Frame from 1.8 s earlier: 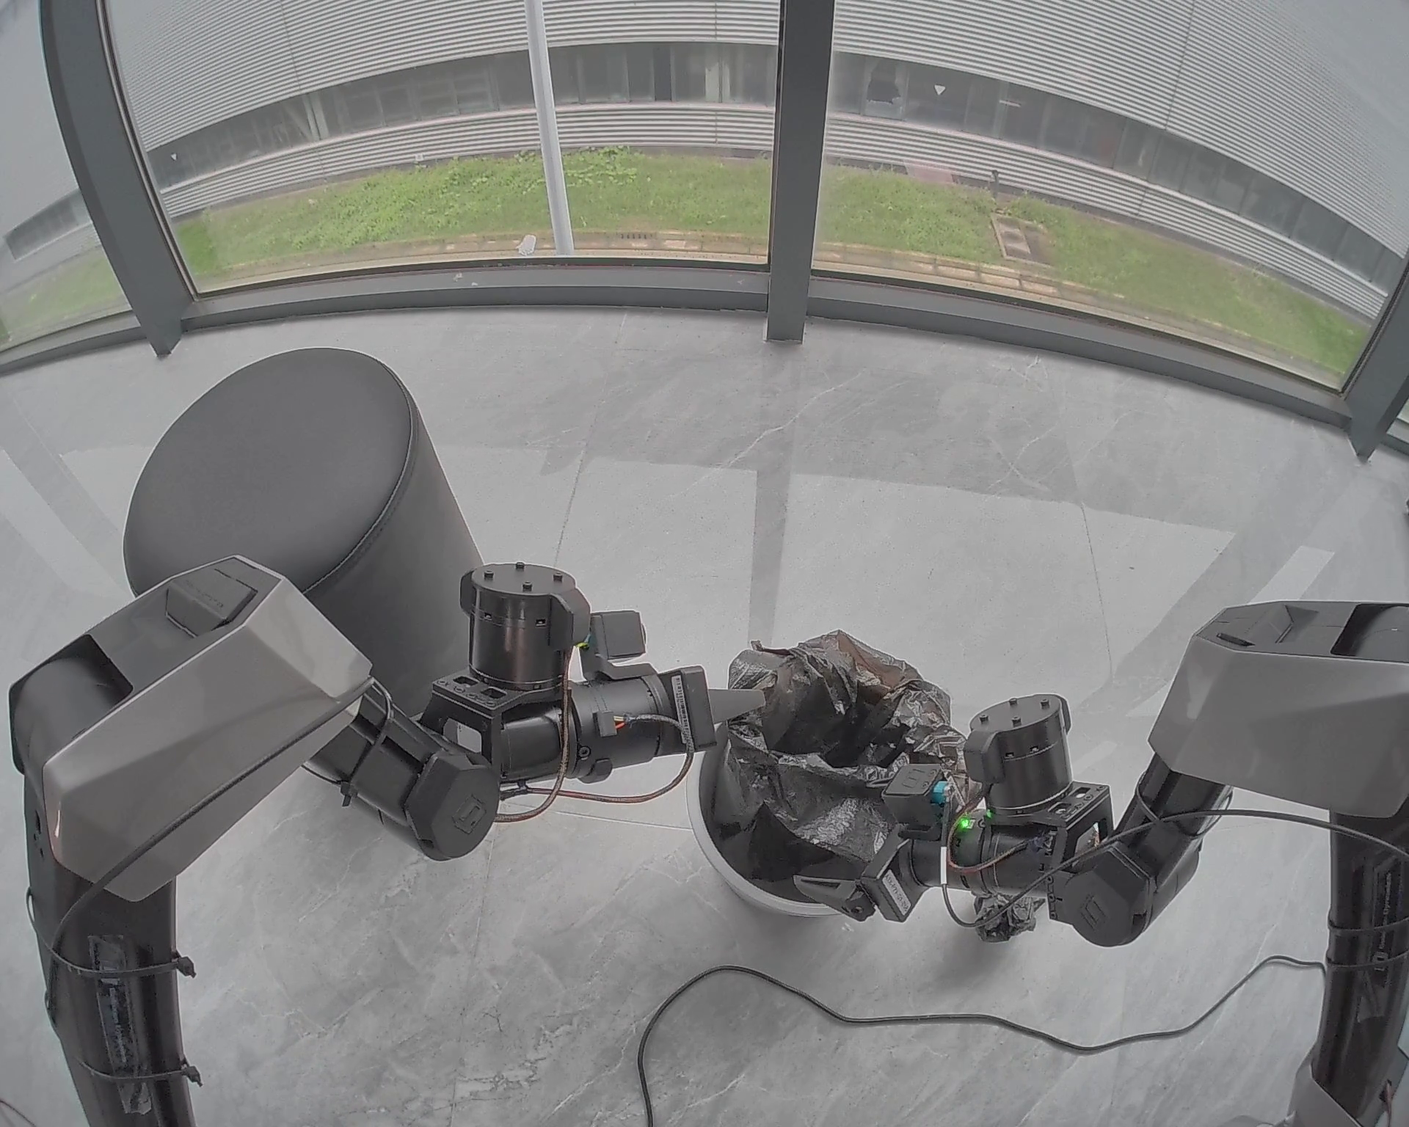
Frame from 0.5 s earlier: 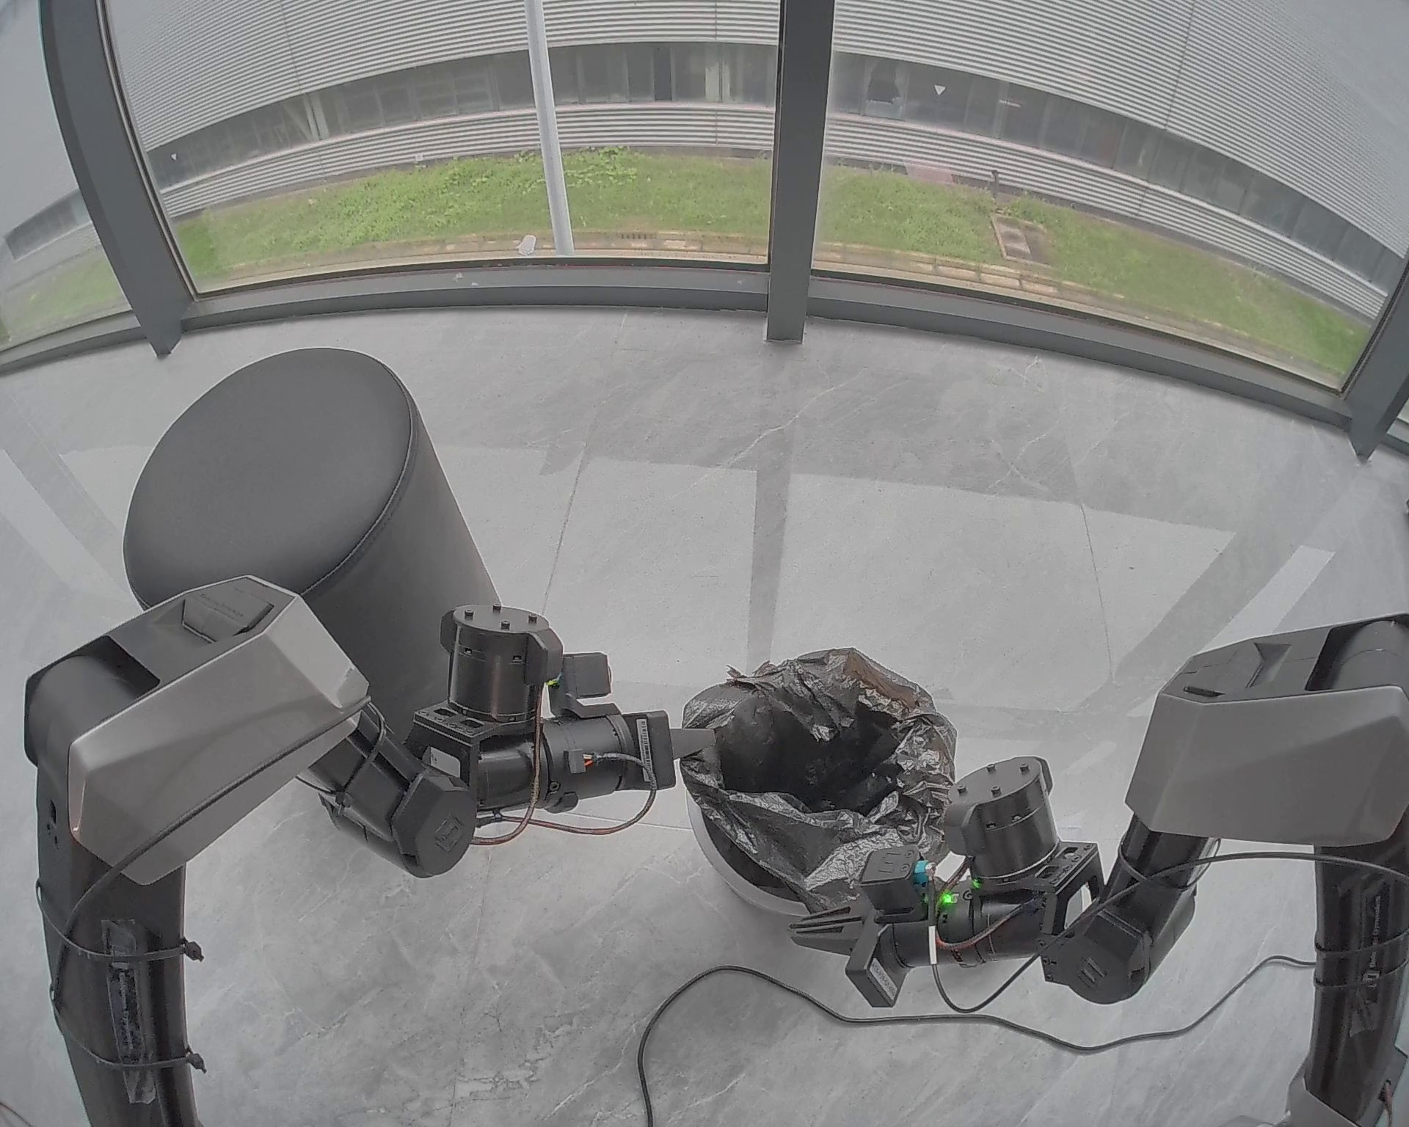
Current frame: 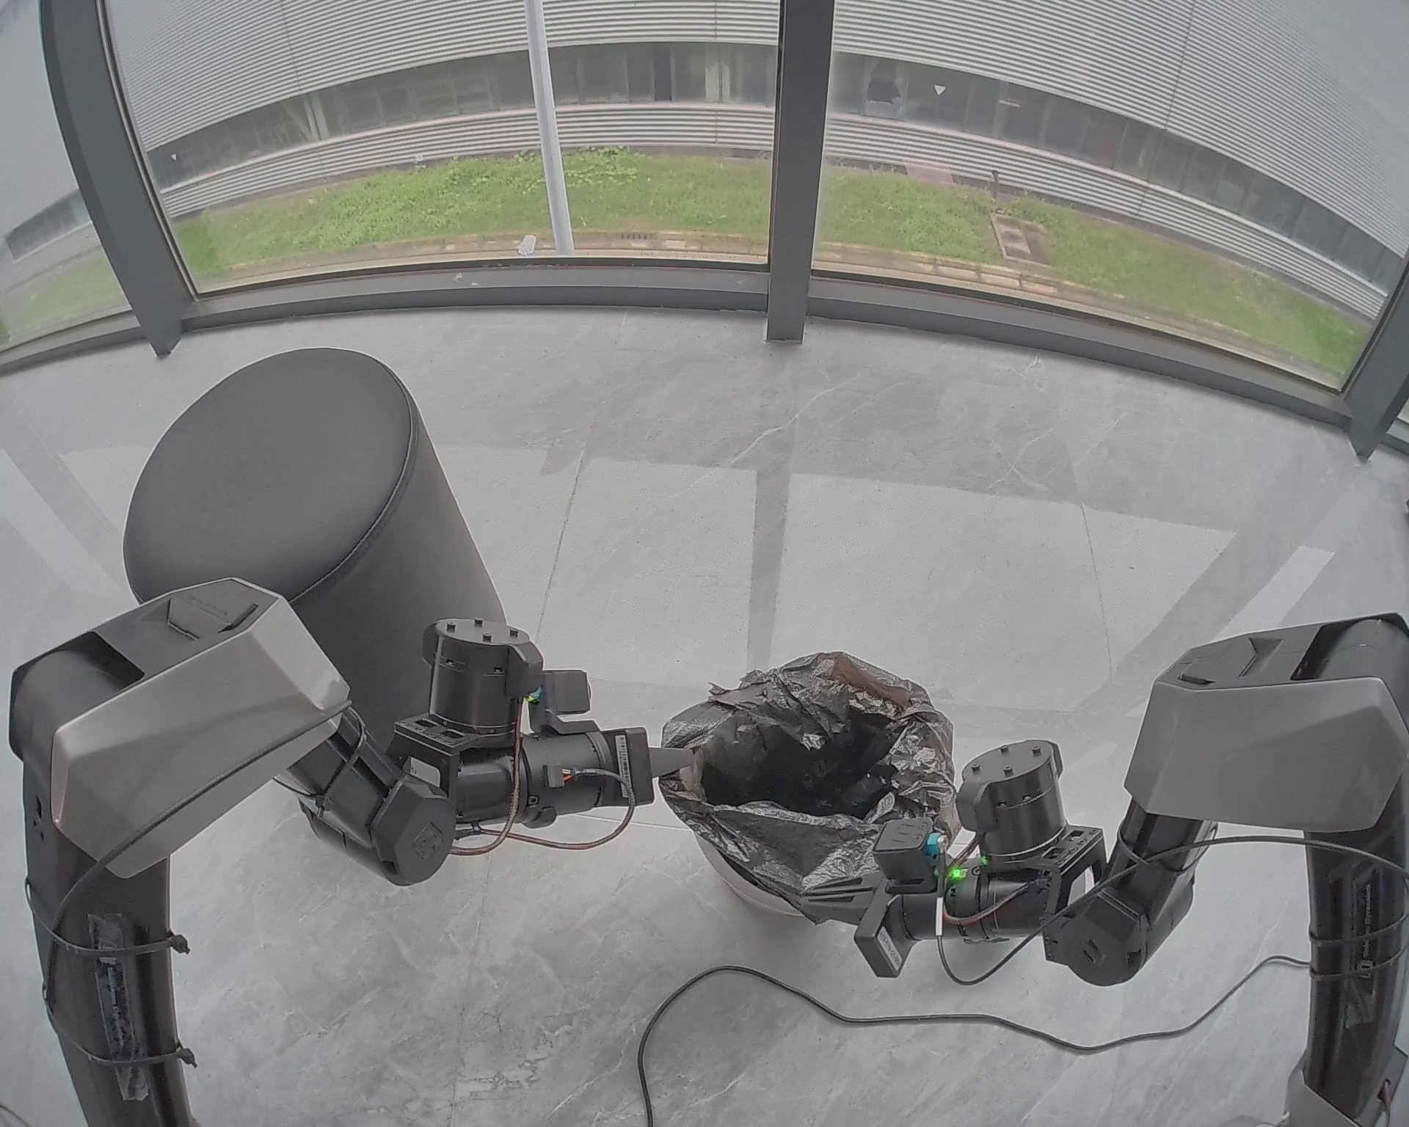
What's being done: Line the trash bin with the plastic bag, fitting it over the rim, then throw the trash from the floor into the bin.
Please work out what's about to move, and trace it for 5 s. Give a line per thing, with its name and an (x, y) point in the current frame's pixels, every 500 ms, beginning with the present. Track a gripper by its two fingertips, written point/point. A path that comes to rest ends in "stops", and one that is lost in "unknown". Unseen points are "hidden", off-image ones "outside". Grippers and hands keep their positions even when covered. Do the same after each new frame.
black plastic bag: (810, 781) (795, 786) (798, 792) (799, 796) (802, 798) (811, 800) (824, 803) stops
robot's left gripper: (686, 752)/(690, 751) (652, 763)/(656, 763) (619, 797)/(696, 792) (604, 789)/(683, 778) (587, 785)/(664, 772) (620, 791)/(696, 782) (618, 799)/(690, 788) (647, 804)/(720, 792) (628, 832)/(705, 823) (621, 797)/(701, 791) (640, 779)/(720, 775)
robot's right gripper: (804, 893)/(807, 889) (868, 820)/(871, 815) (876, 808)/(880, 804) (889, 791)/(892, 787) (910, 783)/(913, 779) (911, 782)/(914, 778) (928, 776)/(931, 772) (975, 757)/(979, 754) (975, 763)/(978, 760) (953, 742)/(957, 739) (873, 737)/(877, 734)

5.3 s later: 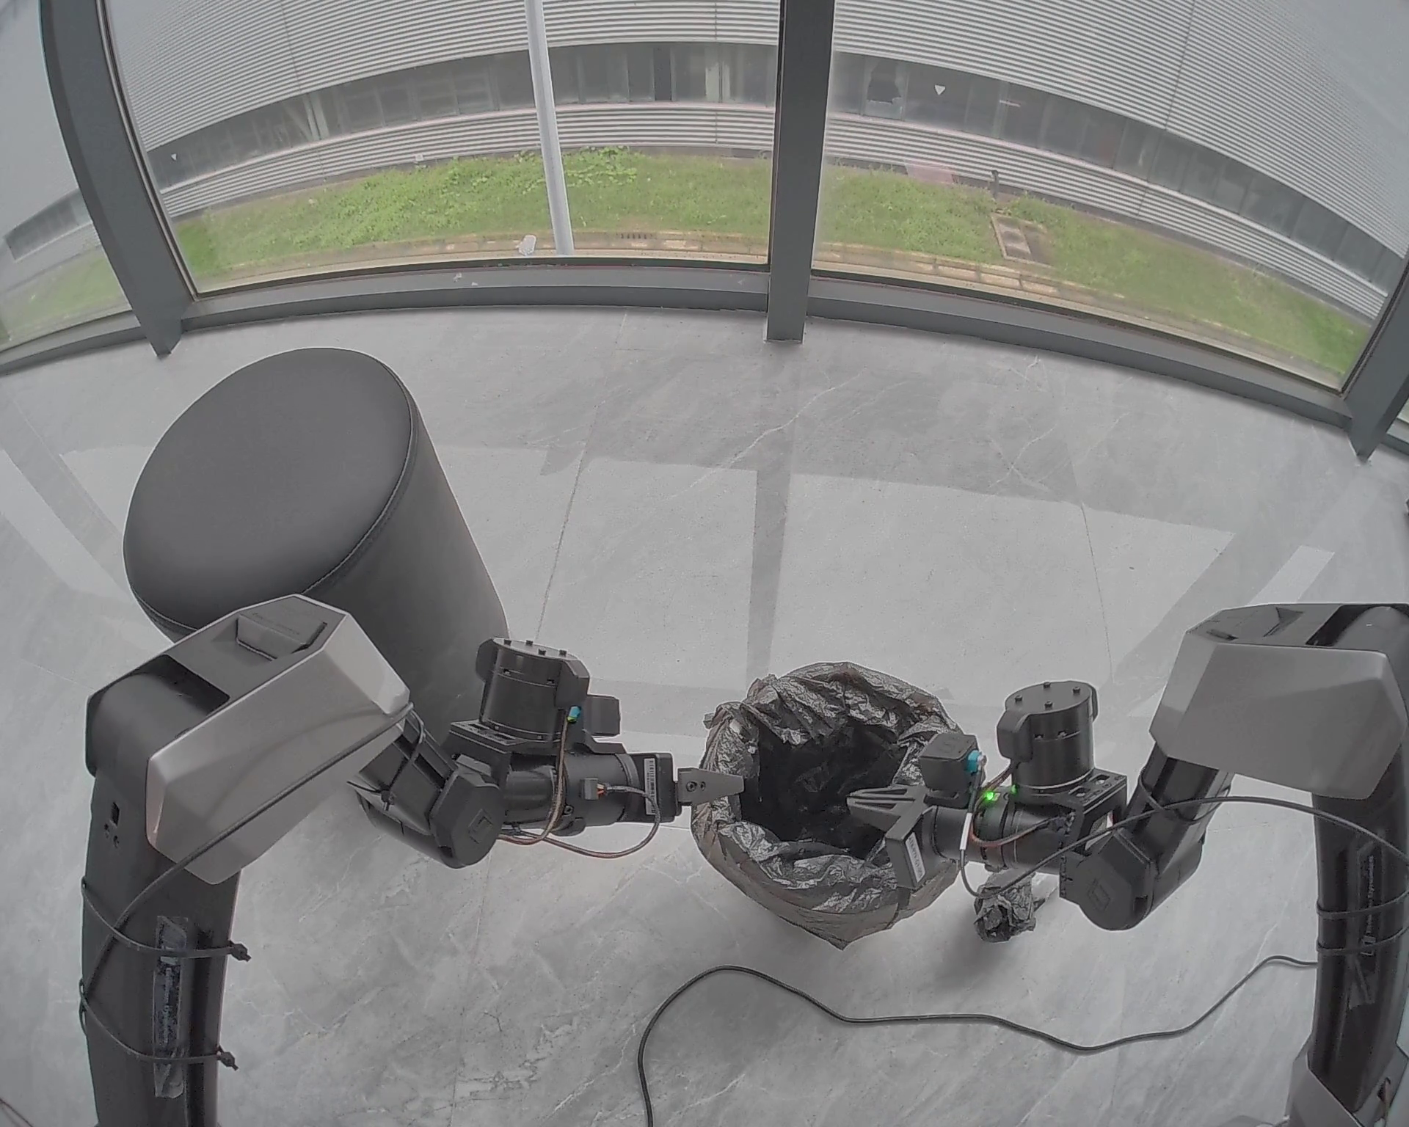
black plastic bag: (832, 799) (835, 799) (836, 800) (830, 804) (828, 805) (831, 803) (829, 766) (825, 719) stops
white trash bin: (832, 803) (832, 803) (834, 804) (828, 806) (826, 808) (829, 806) (827, 771) (823, 726) stops
crumpled black and white trash: (1024, 876) (1024, 876) (1024, 876) (1024, 876) (1024, 876) (1024, 876) (1019, 847) (1012, 807) (1011, 801) (1014, 801) (1018, 786)
robot's left gripper: (660, 782)/(740, 779) (679, 806)/(760, 805) (655, 816)/(738, 813) (651, 804)/(734, 801) (691, 779)/(777, 779) (712, 725)/(799, 719) (720, 757)/(806, 743) (715, 749)/(799, 734) (709, 753)/(793, 739) (710, 756)/(794, 743) (715, 762)/(797, 750)
robot's right gripper: (853, 794)/(856, 791) (879, 807)/(883, 805) (912, 794)/(916, 792) (922, 785)/(926, 783) (893, 782)/(898, 780) (1052, 748)/(1121, 715) (1050, 729)/(1117, 700) (1039, 734)/(1106, 705) (1017, 750)/(1083, 722) (1010, 802)/(1075, 775) (1015, 831)/(1060, 813)

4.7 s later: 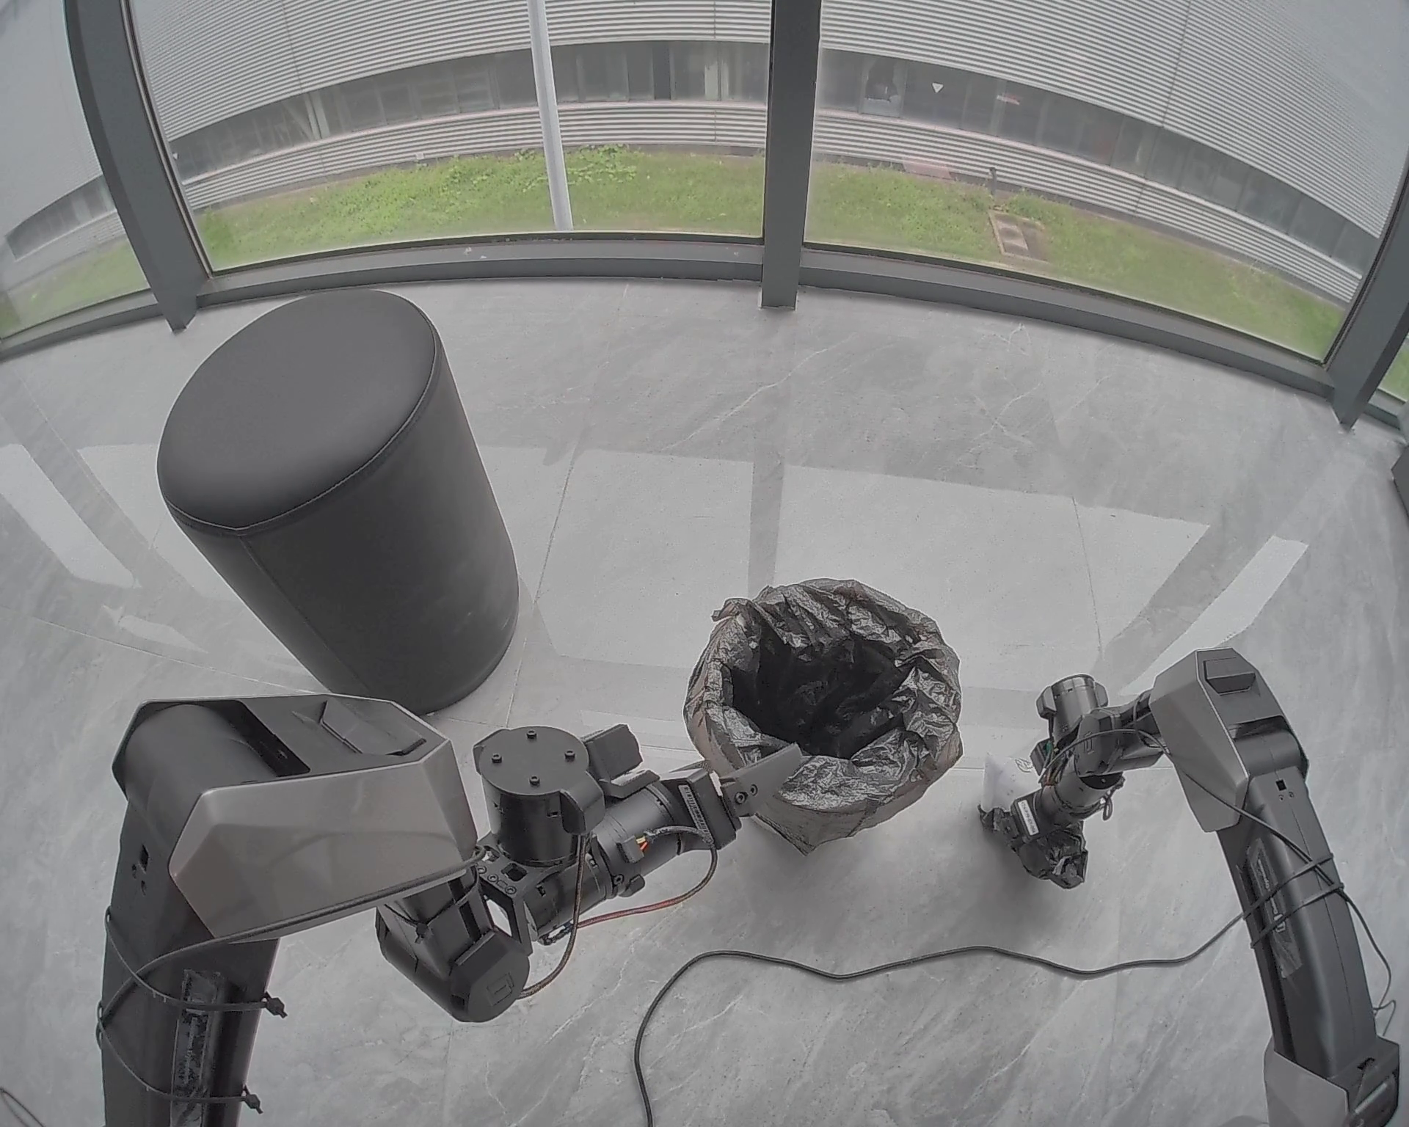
crumpled black and white trash: (1017, 801) (1019, 773) (1022, 506) (931, 435) (831, 568) (812, 605) (802, 654) (804, 718) stops
robot's left gripper: (713, 762)/(795, 750) (719, 737)/(800, 724) (687, 606)/(767, 581) (609, 542)/(689, 511) (502, 547)/(576, 513) (499, 555)/(572, 522) (494, 560)/(567, 526) (495, 563)/(568, 530) (495, 565)/(568, 533) (463, 552)/(537, 522) (421, 571)/(506, 588)
robot's right gripper: (1009, 832)/(1074, 805) (1024, 765)/(1029, 763) (1072, 452)/(1077, 450) (934, 463)/(939, 458) (814, 610)/(819, 604) (839, 606)/(844, 600) (807, 662)/(869, 589) (819, 640)/(854, 598) (813, 643)/(815, 640) (807, 552)/(810, 549) (989, 364)/(993, 362)

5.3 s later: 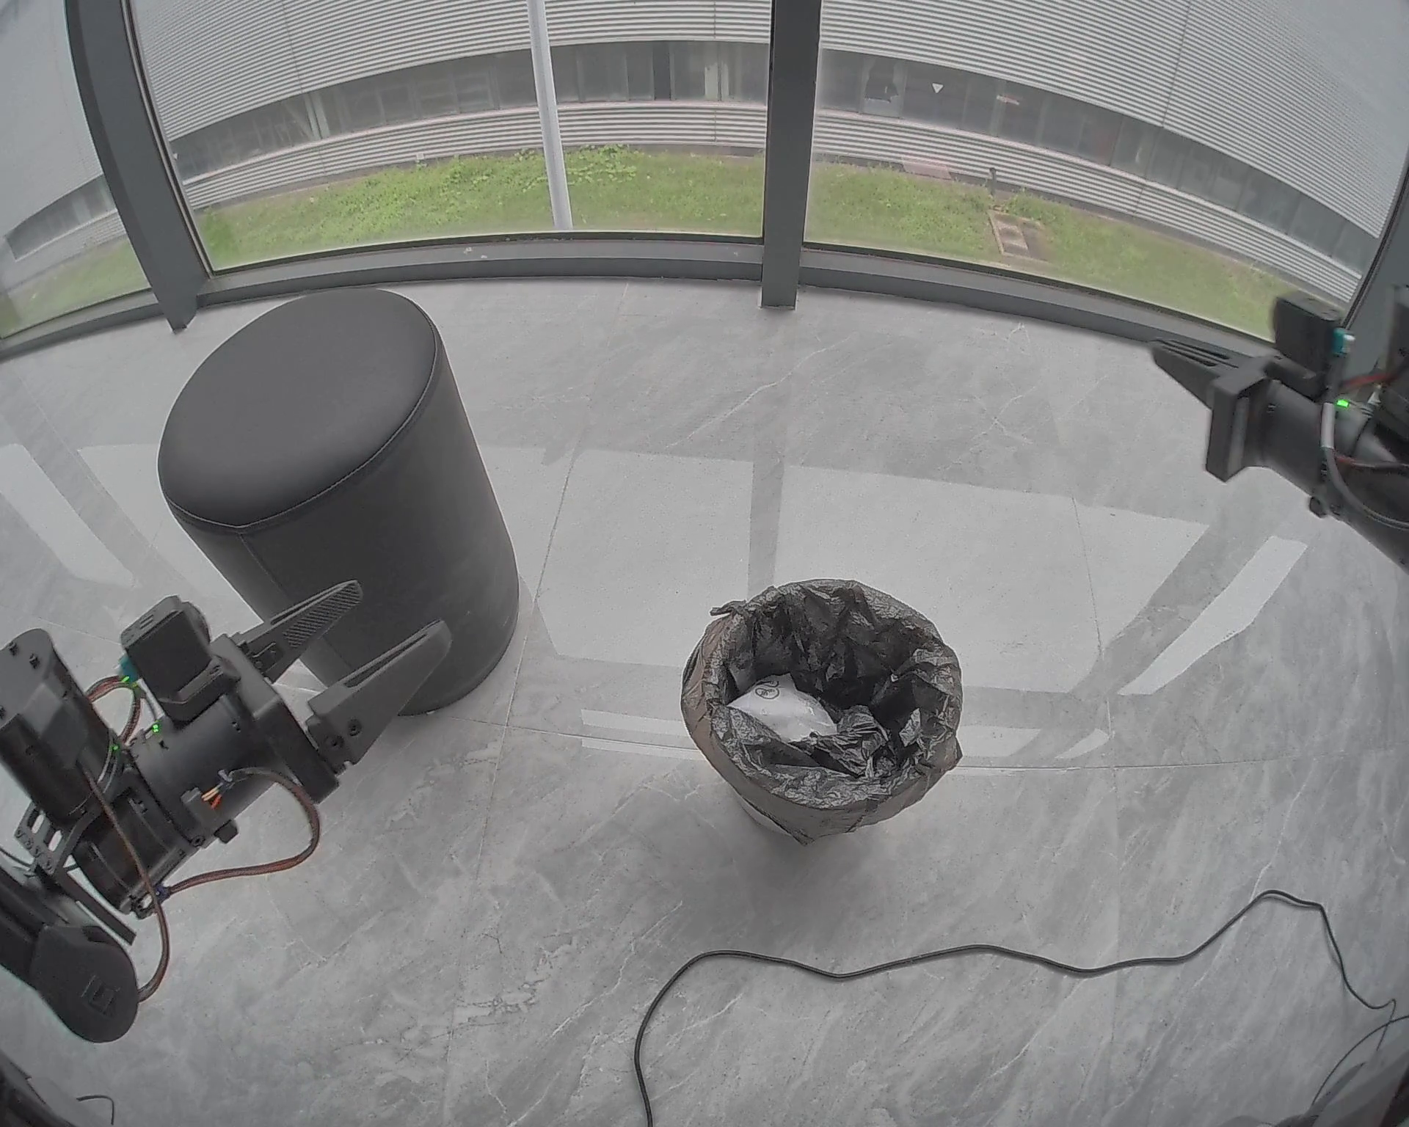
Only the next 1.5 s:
robot's left gripper: (356, 589)/(437, 631) (190, 684)/(258, 759) (87, 898)/(181, 964) (77, 962)/(179, 1017)
robot's right gripper: (1169, 342)/(1172, 340) outside outside (1373, 911)/(1377, 909)

